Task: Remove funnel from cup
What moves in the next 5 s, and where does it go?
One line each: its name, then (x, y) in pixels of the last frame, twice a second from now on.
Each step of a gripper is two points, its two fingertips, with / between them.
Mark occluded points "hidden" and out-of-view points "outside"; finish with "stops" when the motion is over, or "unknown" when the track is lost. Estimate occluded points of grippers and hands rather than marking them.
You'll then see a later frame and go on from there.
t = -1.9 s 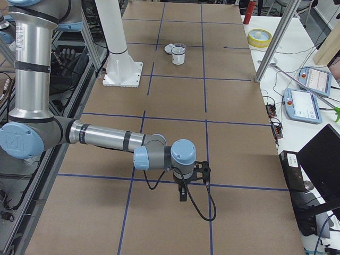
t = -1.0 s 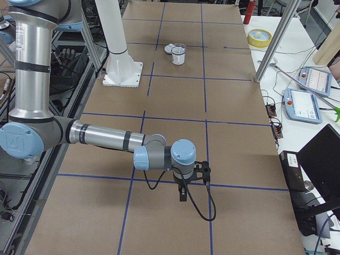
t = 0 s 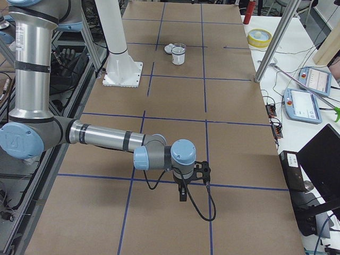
clear glass funnel: (179, 49) (179, 49) (179, 49) (179, 49) (179, 49) (179, 49) (179, 49) (179, 48) (182, 46) (195, 47) (207, 49)
robot's left gripper: (190, 5)/(192, 8) (186, 18)/(190, 21) (184, 31)/(191, 34) (182, 42)/(189, 46) (182, 48)/(188, 53) (183, 52)/(187, 56) (182, 54)/(185, 56) (183, 54)/(183, 54) (184, 47)/(184, 48) (200, 37)/(200, 38) (216, 43)/(217, 43)

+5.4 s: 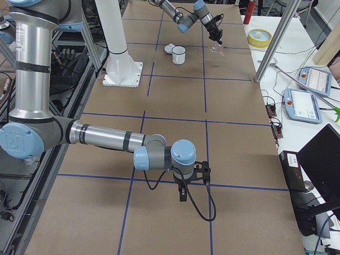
robot's left gripper: (220, 47)/(221, 47) (221, 50)/(221, 49) (219, 51)/(220, 51) (213, 51)/(219, 48) (198, 46)/(205, 44) (177, 42)/(183, 45) (169, 45)/(174, 49) (169, 47)/(173, 50) (169, 48)/(171, 50) (169, 41)/(171, 43) (170, 39)/(172, 40)

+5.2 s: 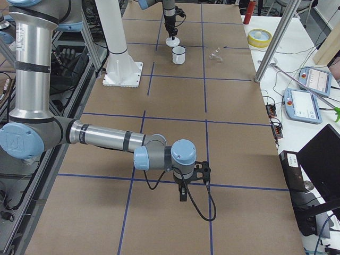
white lid with knob: (173, 41) (175, 44) (177, 46) (179, 47) stops
robot's left gripper: (171, 42)/(173, 44) (173, 47)/(175, 49) (176, 46)/(178, 48) (178, 48)/(180, 50) (178, 48)/(180, 50) (177, 48)/(180, 50) (177, 48)/(180, 50) (177, 48)/(179, 50) (177, 48)/(179, 50) (177, 48)/(179, 50) (175, 45)/(181, 50)

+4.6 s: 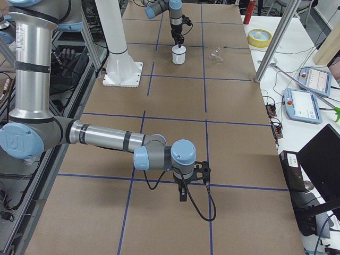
robot's left gripper: (176, 48)/(179, 50) (175, 45)/(181, 50) (185, 30)/(189, 35) (194, 6)/(195, 11) outside outside outside outside outside stops

